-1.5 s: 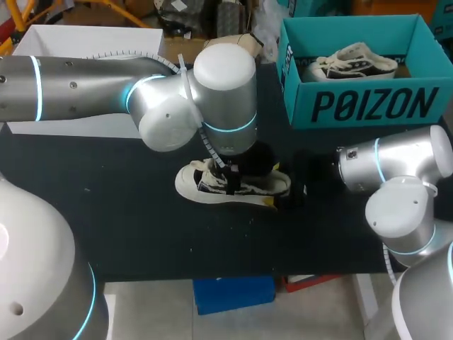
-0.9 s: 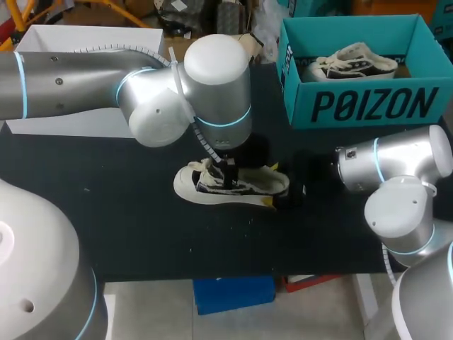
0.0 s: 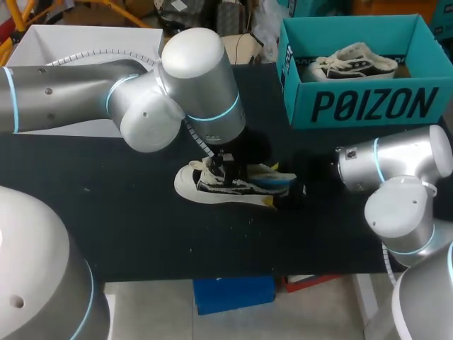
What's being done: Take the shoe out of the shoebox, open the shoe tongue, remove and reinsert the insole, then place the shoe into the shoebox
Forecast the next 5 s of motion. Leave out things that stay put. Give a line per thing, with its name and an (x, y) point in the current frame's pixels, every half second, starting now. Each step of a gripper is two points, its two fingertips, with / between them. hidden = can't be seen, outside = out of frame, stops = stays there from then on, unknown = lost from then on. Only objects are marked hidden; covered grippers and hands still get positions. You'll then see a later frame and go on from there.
blue and white insole: (246, 180) (246, 180) (246, 179) (249, 177) (257, 172) (284, 149) (301, 133) (310, 122) (317, 110) (325, 97) (333, 86)
robot's left gripper: (245, 181)/(245, 181) (254, 172)/(248, 192) (270, 171)/(264, 190) (278, 174)/(276, 180) (279, 175)/(278, 178) (308, 144)/(308, 147) (328, 113)/(329, 116) (324, 111)/(325, 115) (335, 86)/(335, 88) (333, 58)/(334, 60) (335, 42)/(335, 44)

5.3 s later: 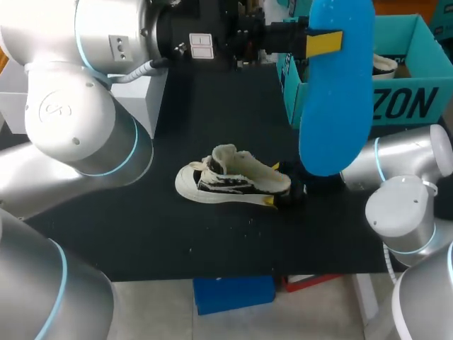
robot's right gripper: (263, 200)/(267, 176) (266, 205)/(270, 176) (270, 203)/(269, 173) (266, 197)/(266, 169) (257, 203)/(258, 174) (255, 204)/(257, 176) (254, 201)/(256, 172) (265, 203)/(268, 174) (270, 203)/(273, 174) (272, 205)/(274, 176) (277, 202)/(279, 174)

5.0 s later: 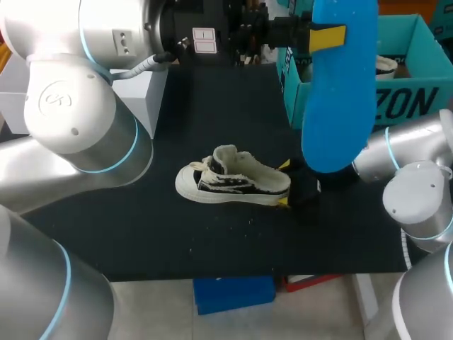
black and white canvas shoe: (233, 178) (233, 178) (233, 178) (233, 178) (233, 179) (238, 173) (245, 160) (261, 140) (258, 138) (253, 146) (251, 154)
robot's right gripper: (277, 202)/(279, 174) (275, 189)/(275, 164) (259, 178)/(258, 163) (246, 176)/(244, 163) (239, 176)/(239, 172) (239, 175)/(239, 174) (247, 158)/(247, 157) (273, 124)/(273, 123) (268, 127)/(269, 127) (262, 141)/(263, 141) (260, 146)/(260, 146)

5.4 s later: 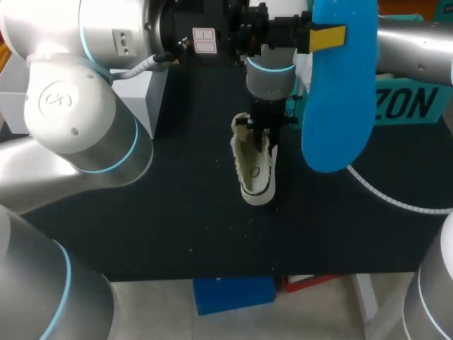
blue and white insole: (340, 76) (340, 76) (340, 76) (340, 76) (340, 76) (340, 76) (340, 76) (340, 76) (335, 102) (325, 107) (322, 114)
robot's left gripper: (343, 31)/(343, 33) (343, 31)/(343, 33) (343, 31)/(343, 33) (343, 31)/(343, 33) (343, 31)/(343, 33) (343, 31)/(343, 33) (343, 31)/(343, 33) (343, 33)/(343, 36) (349, 79)/(349, 84) (338, 97)/(338, 103) (339, 103)/(338, 108)
robot's right gripper: (261, 150)/(264, 150) (251, 134)/(279, 137) (247, 117)/(277, 125) (257, 116)/(282, 122) (261, 109)/(286, 121) (265, 108)/(284, 128) (265, 111)/(277, 136) (268, 110)/(273, 135) stops

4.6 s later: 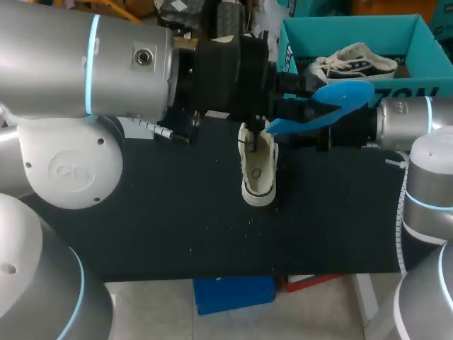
blue and white insole: (323, 108) (322, 115) (302, 151) (282, 186) (268, 203) (270, 208) (279, 193) (295, 181) (311, 170) (301, 147) (286, 137)
robot's left gripper: (337, 97)/(337, 103) (337, 111)/(337, 117) (309, 151)/(309, 156) (297, 198)/(297, 202) (285, 213)/(285, 217) (285, 221)/(285, 225) (288, 205)/(288, 209) (304, 193)/(303, 197) (316, 188)/(315, 192) (312, 155)/(311, 160) (300, 143)/(300, 148)

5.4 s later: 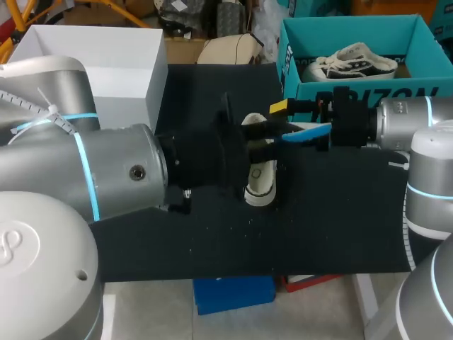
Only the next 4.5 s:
blue and white insole: (290, 132) (296, 92) (306, 64) (297, 44) (273, 25) (258, 17) (250, 13) (233, 3) (234, 1) (248, 1)
robot's left gripper: (300, 130)/(301, 135) (297, 85)/(298, 90) (322, 45)/(324, 50) (317, 7)/(319, 11) outside outside outside outside outside outside

